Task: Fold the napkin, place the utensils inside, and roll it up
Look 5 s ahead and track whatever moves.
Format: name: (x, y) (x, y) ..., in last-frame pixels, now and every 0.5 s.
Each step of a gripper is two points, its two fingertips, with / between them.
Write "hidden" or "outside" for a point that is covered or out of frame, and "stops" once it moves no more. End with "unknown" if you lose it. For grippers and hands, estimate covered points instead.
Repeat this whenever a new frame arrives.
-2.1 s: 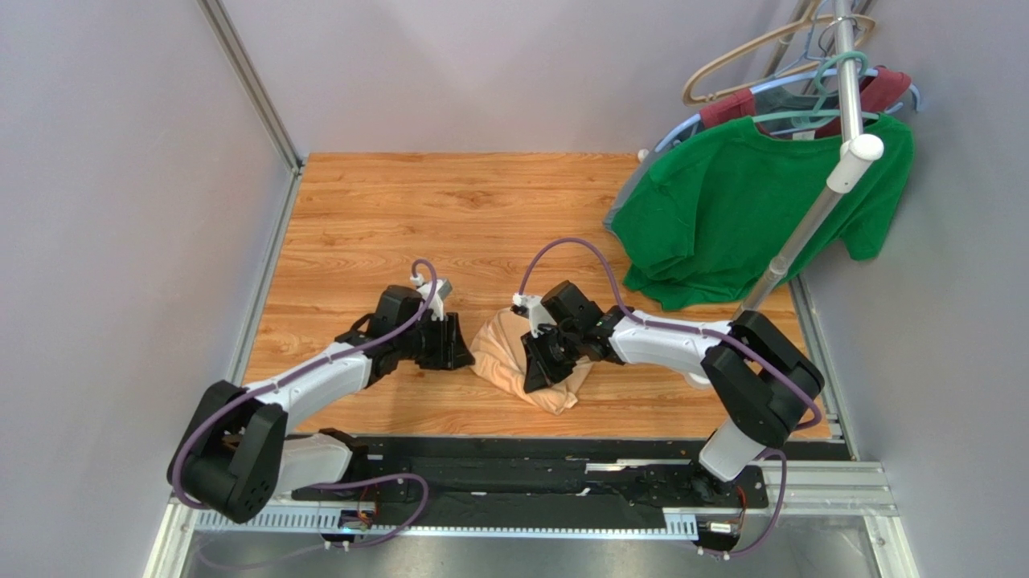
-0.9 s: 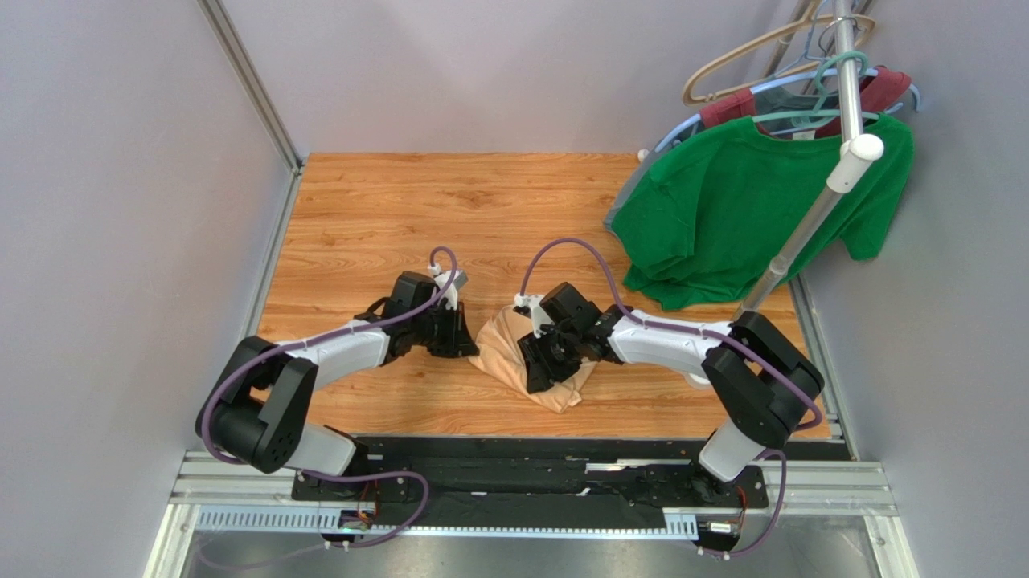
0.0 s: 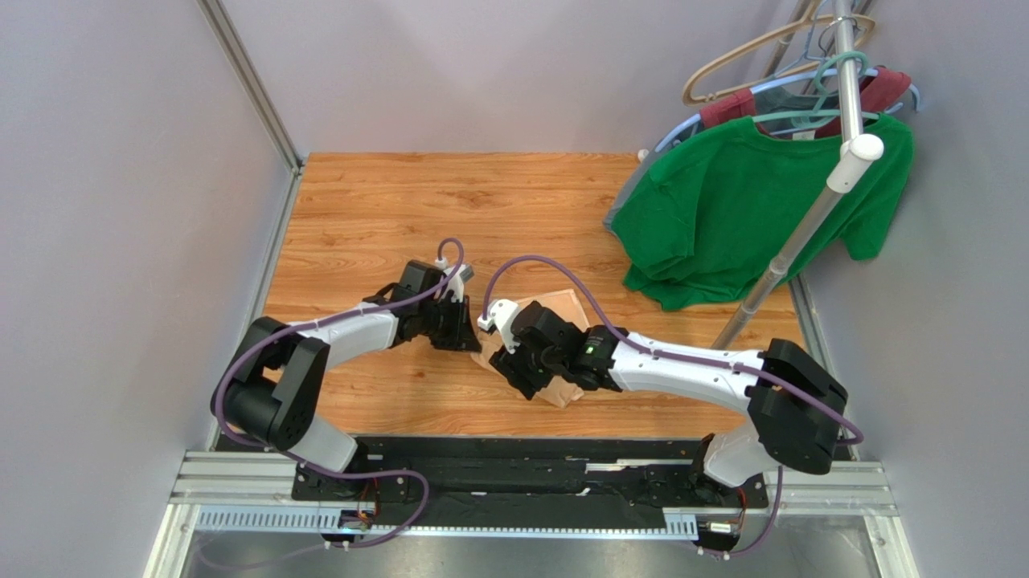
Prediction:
peach cloth napkin: (539, 347) (538, 347) (537, 345) (524, 357) (521, 358) (523, 358) (525, 359) (527, 356) stops
robot's left gripper: (480, 348)/(480, 348) (480, 349)/(480, 349) (481, 346)/(481, 346) (458, 326)/(479, 330) (453, 338)/(472, 342) (455, 338)/(473, 341) (470, 346)/(478, 347) (475, 351)/(475, 351) (479, 348)/(479, 348) stops
robot's right gripper: (513, 382)/(528, 361) (516, 392)/(530, 370) (518, 385)/(530, 371) (506, 382)/(511, 377) (502, 385)/(505, 381) (510, 387)/(512, 385) (514, 387)/(516, 387) (512, 384)/(520, 383) (528, 353)/(549, 340) (524, 402)/(539, 375) (526, 402)/(539, 378)

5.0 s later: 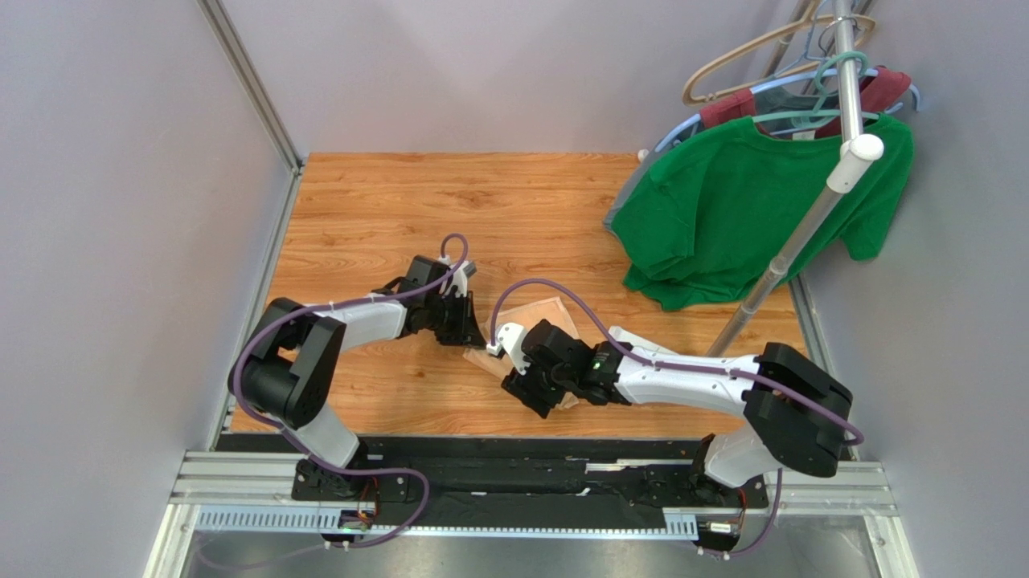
robot's left gripper: (484, 345)/(484, 345) (484, 345)/(484, 345) (478, 342)/(485, 342) (455, 336)/(471, 337) (455, 335)/(470, 337) (466, 342)/(469, 342) (472, 339)/(472, 339) (472, 343)/(472, 343) (474, 344)/(474, 344) (474, 344)/(474, 344) (465, 337)/(478, 337)
robot's right gripper: (526, 403)/(539, 378) (525, 394)/(541, 372) (529, 386)/(535, 377) (517, 385)/(522, 378) (515, 385)/(519, 381) (516, 386)/(519, 383) (513, 387)/(525, 377) (526, 373)/(547, 353) (525, 398)/(538, 372) (531, 392)/(541, 372) (528, 381)/(531, 374)

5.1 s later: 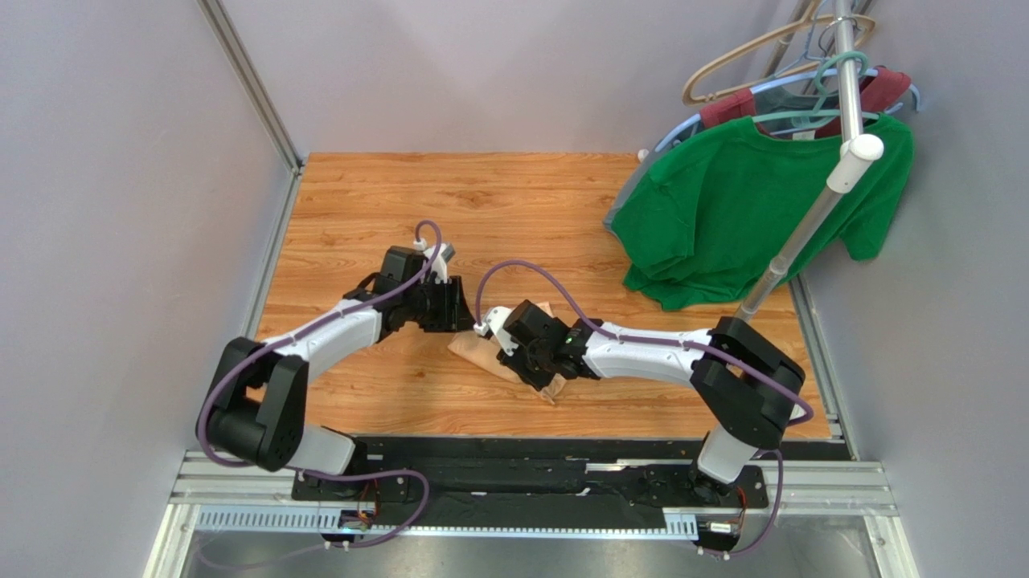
peach cloth napkin: (518, 350) (512, 356) (513, 355) (513, 356) (515, 359) (519, 350) (519, 348) (519, 348) (513, 351) (500, 351) (496, 350)
robot's left gripper: (461, 326)/(476, 325) (449, 333)/(464, 334) (441, 328)/(457, 330) (449, 334)/(457, 334) (460, 332)/(460, 332) (463, 339)/(463, 339) (465, 337)/(465, 337) (464, 339)/(464, 339) (465, 337)/(465, 337) (448, 310)/(465, 310) (429, 321)/(447, 322)
robot's right gripper: (525, 381)/(529, 375) (517, 385)/(520, 381) (517, 385)/(519, 382) (517, 388)/(520, 385) (516, 390)/(524, 385) (522, 380)/(544, 364) (519, 383)/(540, 351) (529, 395)/(541, 374) (532, 394)/(539, 383) (518, 386)/(523, 381) (512, 386)/(516, 383)

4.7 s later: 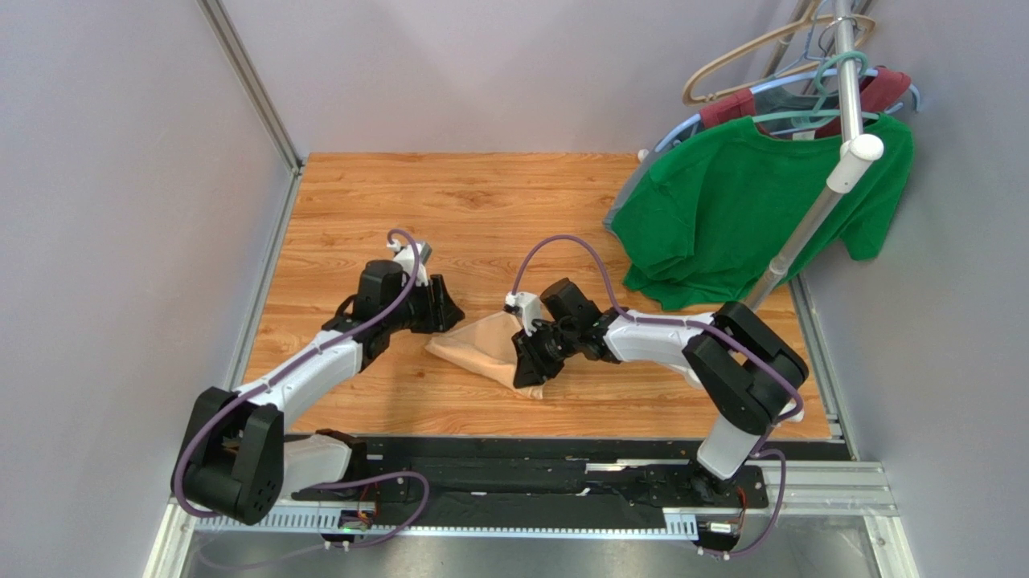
robot's left gripper: (446, 313)/(462, 314) (425, 320)/(444, 321) (428, 334)/(443, 333) (441, 339)/(441, 339) (451, 336)/(451, 336) (456, 338)/(456, 338) (457, 338)/(457, 338) (457, 336)/(457, 336) (440, 308)/(458, 307) (431, 315)/(450, 314) (443, 318)/(455, 317)
robot's right gripper: (516, 386)/(520, 381) (512, 386)/(516, 383) (513, 386)/(516, 383) (512, 388)/(522, 380) (531, 374)/(554, 355) (517, 373)/(532, 345) (516, 385)/(526, 363) (517, 381)/(522, 372) (511, 376)/(514, 371) stops

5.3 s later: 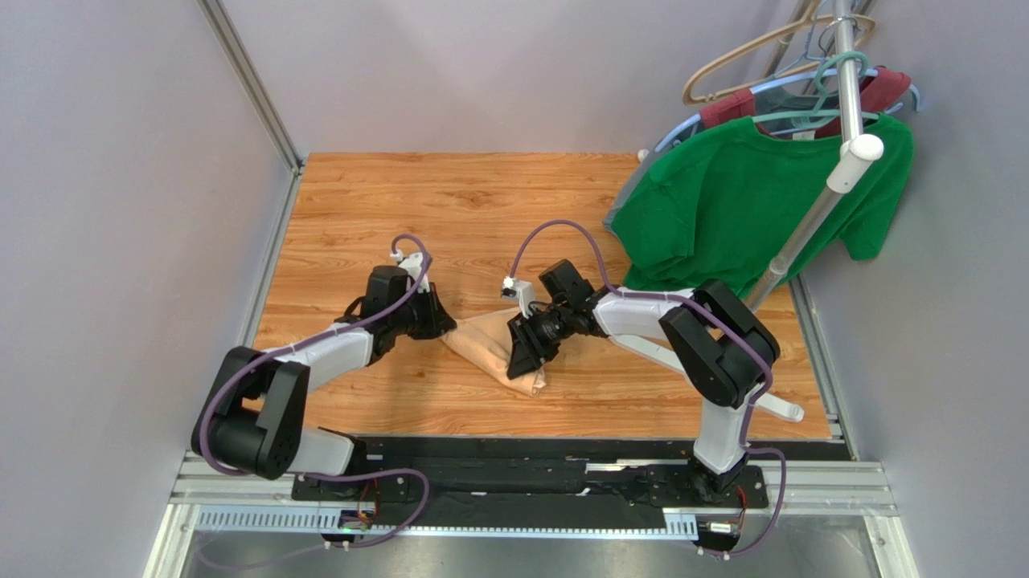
robot's left gripper: (454, 323)/(454, 323) (458, 320)/(458, 320) (458, 321)/(458, 321) (459, 322)/(459, 322) (460, 321)/(460, 321) (438, 294)/(461, 292) (436, 312)/(458, 310) (441, 313)/(461, 312) (454, 321)/(454, 321) stops
robot's right gripper: (509, 376)/(516, 370) (519, 371)/(538, 354) (493, 372)/(507, 346) (494, 371)/(504, 348) (499, 357)/(507, 344) (498, 349)/(502, 344) (497, 347)/(499, 344) (496, 351)/(499, 349) (498, 355)/(501, 351) (503, 353)/(521, 336) (489, 356)/(504, 327)

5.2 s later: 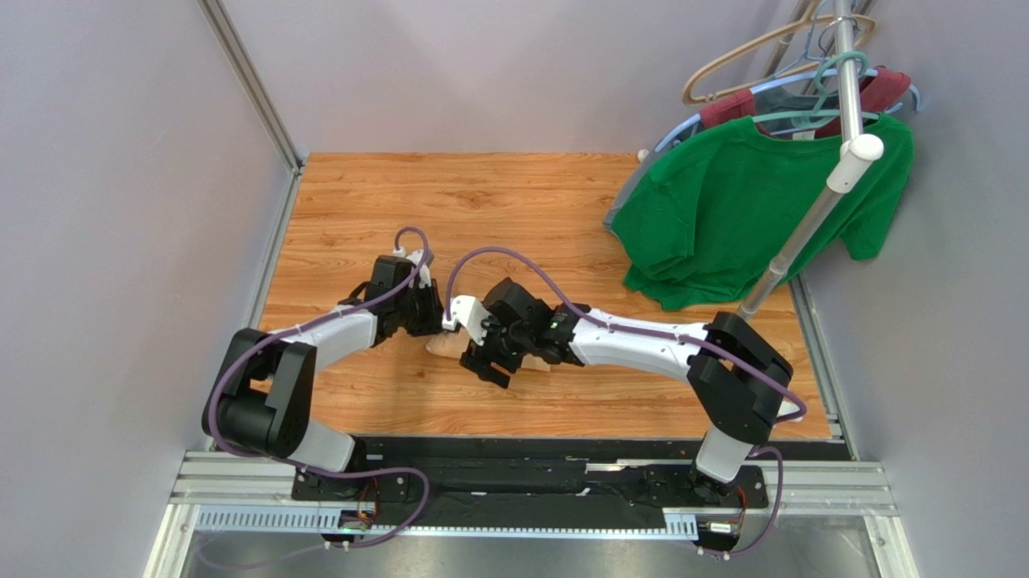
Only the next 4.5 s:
robot's left gripper: (452, 326)/(452, 326) (452, 326)/(452, 326) (454, 322)/(456, 322) (431, 298)/(452, 295) (442, 320)/(460, 318) (447, 319)/(459, 318) (456, 321)/(456, 321) stops
robot's right gripper: (483, 375)/(493, 343) (488, 369)/(496, 338) (489, 351)/(490, 344) (494, 353)/(496, 348) (499, 353)/(501, 349) (499, 352)/(501, 349) (497, 356)/(507, 344) (492, 349)/(508, 324) (487, 365)/(499, 336) (496, 353)/(504, 338)

